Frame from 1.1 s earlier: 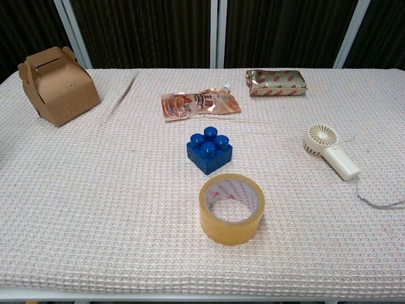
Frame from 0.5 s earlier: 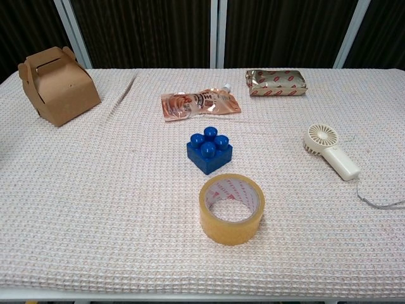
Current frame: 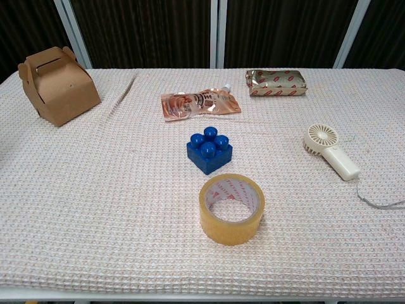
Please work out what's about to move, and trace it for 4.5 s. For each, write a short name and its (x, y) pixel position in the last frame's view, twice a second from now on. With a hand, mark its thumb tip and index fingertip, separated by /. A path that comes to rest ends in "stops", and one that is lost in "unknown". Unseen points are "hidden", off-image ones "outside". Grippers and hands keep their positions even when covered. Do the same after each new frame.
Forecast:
robot hand: outside outside (392, 149)/(357, 126) (365, 165)/(332, 140) (363, 166)/(329, 143) (365, 169)/(331, 146) (364, 175)/(329, 148) (365, 148)/(331, 122) outside outside

